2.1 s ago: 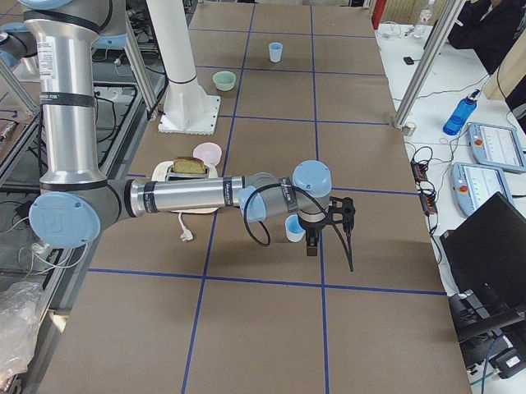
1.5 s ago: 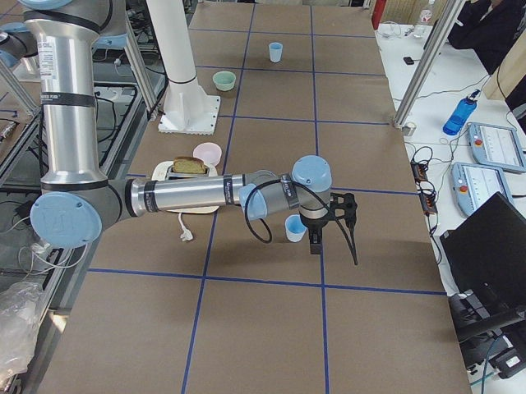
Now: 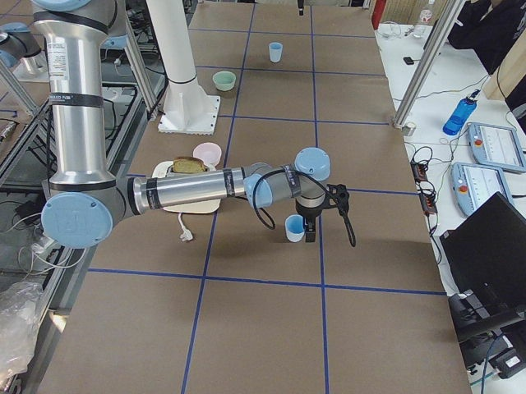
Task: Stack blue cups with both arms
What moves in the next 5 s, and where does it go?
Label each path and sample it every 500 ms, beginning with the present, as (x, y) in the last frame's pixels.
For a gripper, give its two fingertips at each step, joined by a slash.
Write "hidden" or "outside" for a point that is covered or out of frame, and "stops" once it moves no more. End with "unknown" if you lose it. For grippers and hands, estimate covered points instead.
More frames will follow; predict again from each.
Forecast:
robot's left gripper: (302, 9)/(301, 14) (291, 22)/(290, 28) (281, 32)/(280, 39) (280, 35)/(279, 42) (278, 37)/(277, 45) (276, 40)/(275, 48) (276, 43)/(274, 49) (275, 47)/(275, 47) (276, 45)/(276, 46) (284, 42)/(284, 42) (289, 42)/(289, 42)

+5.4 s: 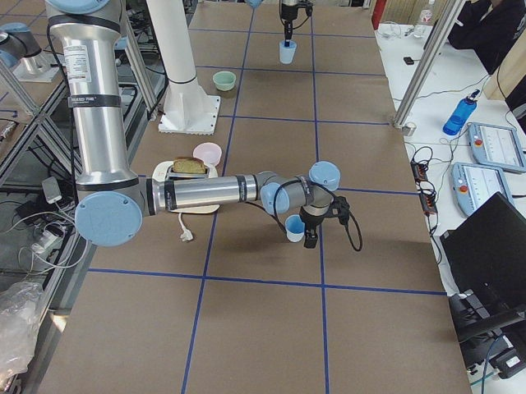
light blue cup: (295, 228) (295, 228) (295, 228) (296, 228) (298, 227) (299, 226) (307, 207) (315, 184) (320, 166) (325, 152) (325, 151)
light blue cup: (287, 53) (287, 55) (287, 58) (287, 60) (287, 60) (288, 61) (288, 74) (287, 88) (285, 99) (283, 107) (283, 109)
robot's left gripper: (286, 47)/(286, 47) (286, 53)/(286, 53) (286, 53)/(286, 53) (286, 53)/(286, 53) (286, 53)/(286, 53) (286, 53)/(286, 54) (287, 66)/(287, 66) (285, 86)/(285, 86) (284, 99)/(284, 99) (284, 103)/(284, 103) (284, 103)/(284, 104)
robot's right gripper: (304, 223)/(307, 246) (302, 225)/(304, 248) (298, 225)/(300, 248) (298, 225)/(300, 248) (298, 231)/(299, 245) (301, 234)/(301, 235) (308, 215)/(308, 216) (322, 181)/(322, 182) (327, 161)/(327, 161) (327, 154)/(327, 155) (327, 154)/(327, 154)

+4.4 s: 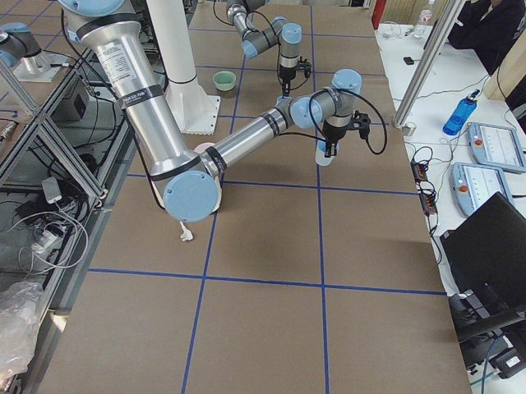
light blue cup: (325, 153) (325, 151) (326, 148) (325, 139) (313, 120) (303, 107) (293, 99) (285, 93) stops
robot's left gripper: (284, 102)/(284, 103) (284, 103)/(284, 104) (283, 100)/(283, 104) (286, 81)/(285, 90) (297, 45)/(294, 53) (304, 22)/(299, 30) (305, 14)/(299, 21) stops
robot's right gripper: (327, 154)/(327, 155) (327, 154)/(327, 154) (328, 153)/(328, 153) (327, 140)/(327, 141) (312, 120)/(312, 121) (297, 101)/(297, 102) (288, 94)/(288, 95) (282, 96)/(282, 97) stops

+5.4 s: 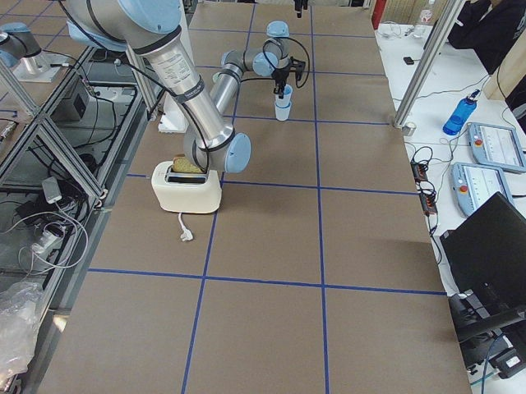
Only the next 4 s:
robot's left gripper: (305, 10)/(299, 18) (304, 10)/(299, 18) (304, 10)/(299, 18) (304, 10)/(299, 18) (305, 6)/(299, 14) outside/(300, 4) outside stops
robot's right gripper: (281, 98)/(281, 99) (281, 98)/(280, 99) (281, 98)/(281, 99) (284, 92)/(281, 104) (302, 100)/(300, 114) (326, 136)/(328, 152) (347, 184)/(354, 205) (355, 230)/(364, 255) (355, 228)/(363, 255)

